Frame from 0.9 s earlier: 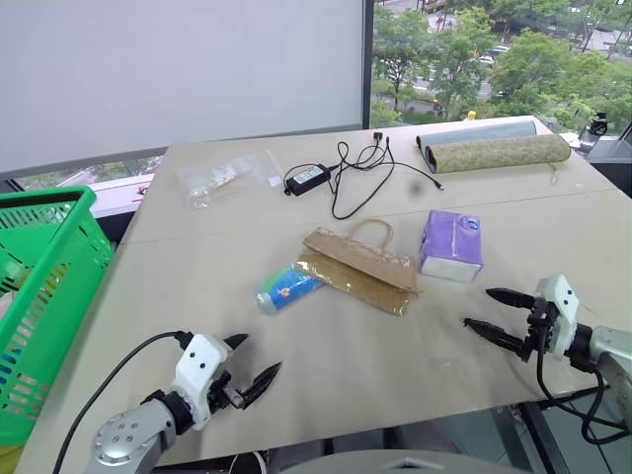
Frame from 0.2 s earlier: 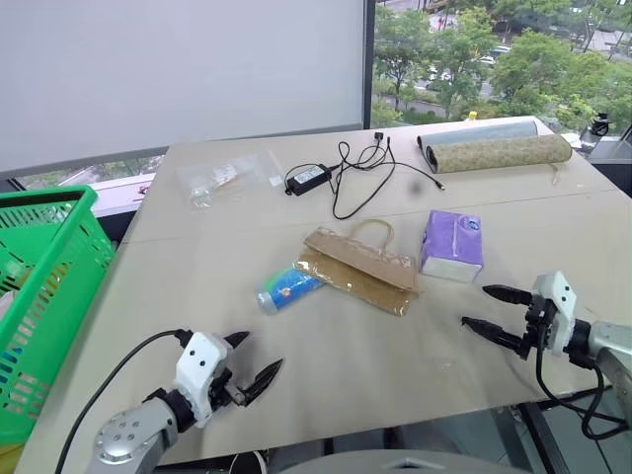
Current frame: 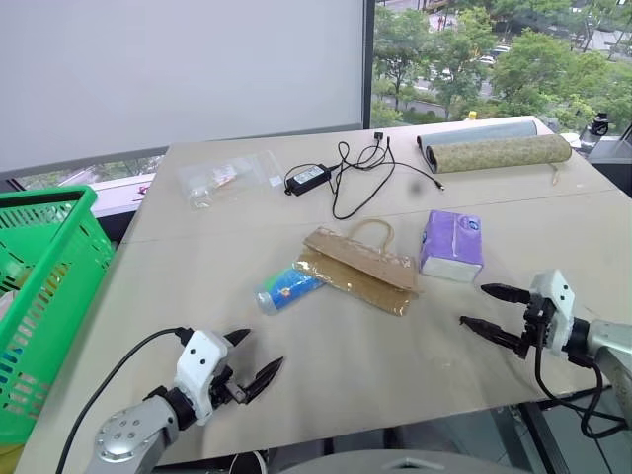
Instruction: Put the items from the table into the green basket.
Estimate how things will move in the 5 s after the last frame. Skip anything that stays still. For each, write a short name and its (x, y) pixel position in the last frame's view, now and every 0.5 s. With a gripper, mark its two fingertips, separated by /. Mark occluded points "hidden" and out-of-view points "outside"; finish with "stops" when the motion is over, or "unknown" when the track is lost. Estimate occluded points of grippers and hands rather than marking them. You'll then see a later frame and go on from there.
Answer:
brown paper bag: (358, 269) (361, 268) (367, 269) (395, 225) (521, 152) (520, 213) (516, 213) (515, 212) (531, 213) (551, 226) (532, 219)
blue cylindrical pack: (300, 281) (304, 280) (309, 278) (307, 279) (301, 278) (295, 280) (295, 282) (252, 264) (47, 158) (11, 263) hidden
purple tissue pack: (451, 246) (455, 247) (465, 248) (464, 248) (457, 247) (449, 245) (443, 245) (441, 245) (455, 246) (471, 255) (455, 248)
left gripper: (251, 330)/(283, 357) (258, 321)/(288, 356) (261, 294)/(292, 341) (270, 258)/(303, 301) (285, 236)/(319, 276) (261, 251)/(293, 283) (277, 266)/(301, 296) (247, 259)/(264, 278) (53, 167)/(71, 173) outside (262, 240)/(288, 273)
right gripper: (480, 286)/(460, 319) (415, 270)/(400, 311) (395, 269)/(387, 283) (421, 235)/(419, 240) (540, 162)/(529, 173) (519, 173)/(481, 199) (446, 238)/(421, 274) (410, 256)/(389, 297) (373, 201)/(356, 246) (354, 194)/(345, 245) (438, 230)/(420, 270)

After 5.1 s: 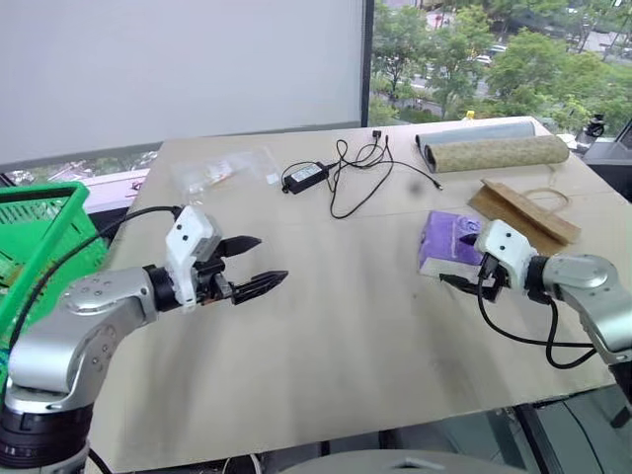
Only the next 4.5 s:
brown paper bag: (526, 216) (526, 216) (523, 214) (528, 216) (528, 216) (524, 215) (509, 212) (524, 220) (557, 233) (591, 247)
purple tissue pack: (450, 246) (447, 244) (397, 231) (371, 214) (367, 244) (386, 305) (388, 307) (310, 290) (177, 263) (44, 235)
left gripper: (262, 240)/(288, 273) (271, 243)/(294, 278) (292, 251)/(315, 288) (304, 230)/(328, 264) (316, 227)/(339, 263) (343, 241)/(362, 275) (357, 286)/(368, 305) (280, 280)/(293, 288) (147, 256)/(169, 257) (14, 231)/(45, 226)
right gripper: (459, 239)/(439, 276) (454, 249)/(444, 266) (404, 214)/(400, 219) (382, 192)/(378, 196) (368, 205)/(364, 210) (374, 205)/(368, 216) (465, 257)/(452, 296) (457, 244)/(442, 289) (416, 207)/(402, 252) (374, 170)/(361, 215)

